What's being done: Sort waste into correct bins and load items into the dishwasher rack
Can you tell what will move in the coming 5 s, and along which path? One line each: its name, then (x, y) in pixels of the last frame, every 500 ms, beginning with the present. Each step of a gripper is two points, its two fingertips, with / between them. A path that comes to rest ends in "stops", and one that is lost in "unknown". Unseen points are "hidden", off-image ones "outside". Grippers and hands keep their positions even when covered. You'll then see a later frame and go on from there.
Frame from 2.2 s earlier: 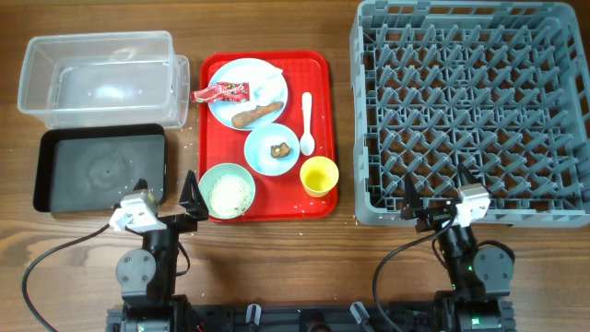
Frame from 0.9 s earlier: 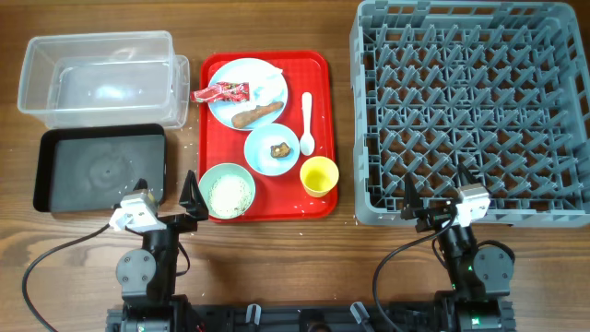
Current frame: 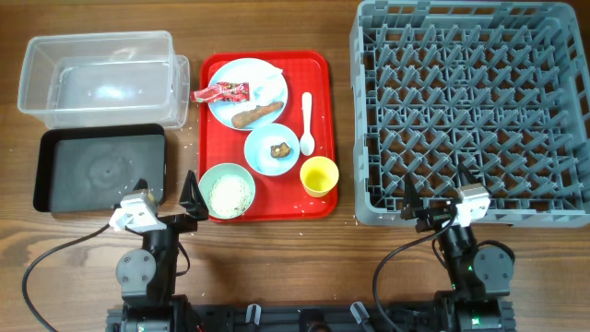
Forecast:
robot's left gripper: (145, 179)/(190, 172) (145, 179)/(190, 172) (145, 179)/(190, 172) (145, 179)/(190, 172) (145, 179)/(190, 172) (145, 179)/(190, 172) (145, 179)/(190, 172) (144, 177)/(190, 170) (127, 151)/(179, 146) (146, 48)/(195, 39) (215, 65)/(254, 68)
robot's right gripper: (408, 174)/(458, 164) (408, 174)/(458, 164) (408, 174)/(458, 164) (408, 174)/(458, 164) (408, 174)/(458, 164) (408, 174)/(458, 164) (408, 174)/(458, 164) (407, 172)/(458, 161) (414, 160)/(470, 141) (411, 109)/(464, 95) (379, 111)/(417, 108)

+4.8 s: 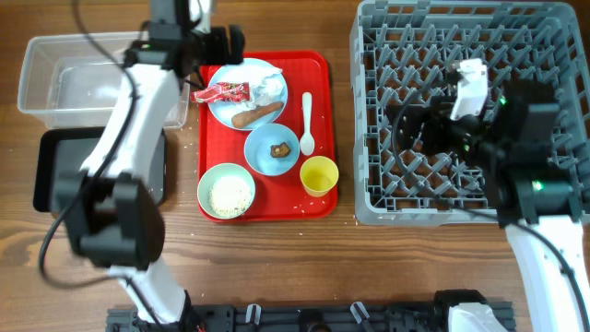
red wrapper: (221, 92) hidden hidden (213, 94) (139, 62) (134, 87) (138, 87) (140, 87) hidden (140, 87) hidden
crumpled white napkin: (265, 87) (265, 87) hidden hidden hidden (114, 85) (124, 84) (129, 84) (129, 85) (129, 85) hidden
robot's left gripper: (201, 41)/(244, 42) (238, 74)/(274, 86) (244, 87)/(259, 93) (247, 82)/(247, 82) (116, 23)/(117, 23) (93, 63)/(128, 37) (106, 28)/(153, 13) (126, 42)/(169, 34) (217, 72)/(255, 84) (230, 101)/(257, 117) (242, 105)/(247, 108)
robot's right gripper: (387, 109)/(429, 101) (377, 113)/(414, 112) (377, 114)/(413, 113) stops

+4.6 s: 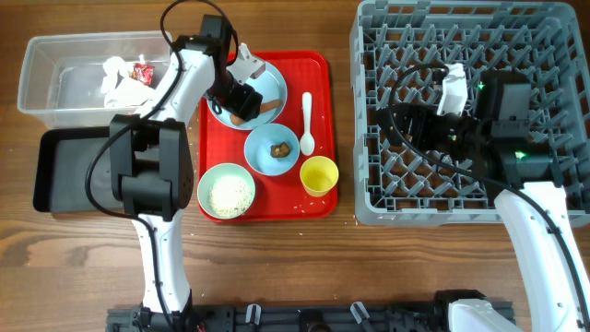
carrot: (254, 112) hidden hidden hidden (104, 178) stops
robot's left gripper: (232, 100)/(257, 115) (242, 105)/(247, 108) (216, 64)/(223, 65) (91, 124)/(97, 118) (110, 180)/(111, 173) (95, 187)/(111, 146) (142, 100)/(180, 83) (243, 125)/(282, 135) (248, 177)/(278, 173) (260, 188)/(260, 188) (251, 183)/(251, 183)

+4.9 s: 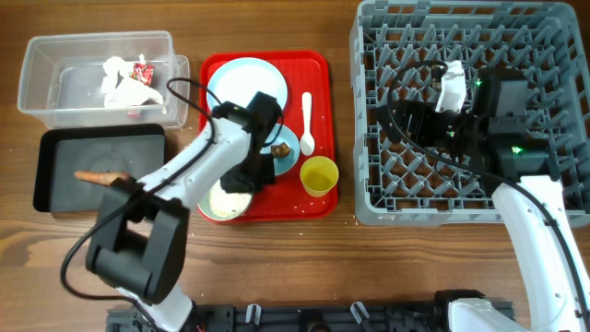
green bowl: (225, 193) (195, 174) (166, 155) (139, 137) (126, 129) (124, 129) (131, 128) (144, 128) hidden hidden (256, 87)
white rice: (229, 197) (197, 186) (166, 175) (141, 167) stops
robot's left gripper: (253, 192)/(253, 192) (211, 151)/(211, 151) (154, 136)/(154, 136) (136, 127)/(136, 127) (115, 123)/(115, 123) (109, 120)/(109, 120) (122, 119)/(122, 119) (144, 107)/(144, 107) (266, 64)/(266, 64) (257, 94)/(283, 104) (265, 165)/(285, 176)
robot's right gripper: (377, 112)/(413, 114) (377, 112)/(413, 114) (377, 112)/(413, 114) (377, 112)/(413, 114) (377, 112)/(413, 114) (377, 111)/(413, 114) (377, 111)/(413, 114) (378, 110)/(414, 114) (380, 113)/(416, 119) (382, 118)/(419, 125) (382, 118)/(420, 125)

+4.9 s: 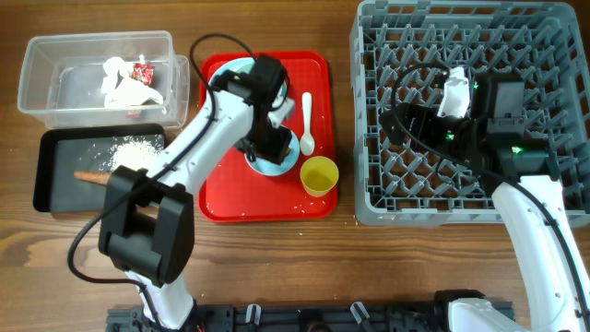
blue bowl: (272, 149) (232, 148) (192, 146) (145, 142) (123, 143) (119, 142) (124, 137) (242, 149) (238, 155) (235, 159) hidden
brown food scrap: (280, 150) (235, 151) (191, 152) (155, 152) hidden (128, 170) (152, 178) hidden hidden (152, 178) (152, 178)
robot's left gripper: (262, 153)/(283, 161) (273, 173)/(273, 173) (239, 131)/(239, 131) (154, 130)/(154, 130) (113, 133)/(113, 133) (110, 131)/(110, 131) (118, 122)/(118, 122) (264, 140)/(264, 140) (260, 165)/(266, 166) (277, 141)/(300, 147) (294, 163)/(313, 171)

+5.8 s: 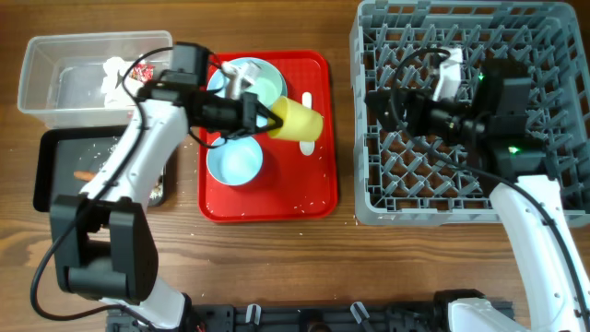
yellow cup: (295, 120) (289, 106) (286, 104) (286, 103) (284, 105) (326, 89) (377, 130) (427, 185) (418, 187) (412, 188) (412, 188)
robot's left gripper: (282, 122)/(282, 122) (283, 108)/(283, 108) (282, 108)/(282, 108) (281, 107)/(281, 107) (281, 106)/(281, 105) (281, 107)/(282, 104) (260, 116)/(265, 114) (237, 124)/(245, 122) (232, 125)/(241, 123) (231, 128)/(240, 125) (213, 122)/(229, 120)
robot's right gripper: (364, 97)/(395, 94) (320, 110)/(329, 84) (296, 117)/(302, 97) (290, 122)/(297, 95) (290, 116)/(295, 98) (334, 91)/(344, 83) (392, 114)/(418, 121) (417, 174)/(447, 183) (406, 171)/(445, 181) (372, 90)/(410, 96) (314, 83)/(352, 85)

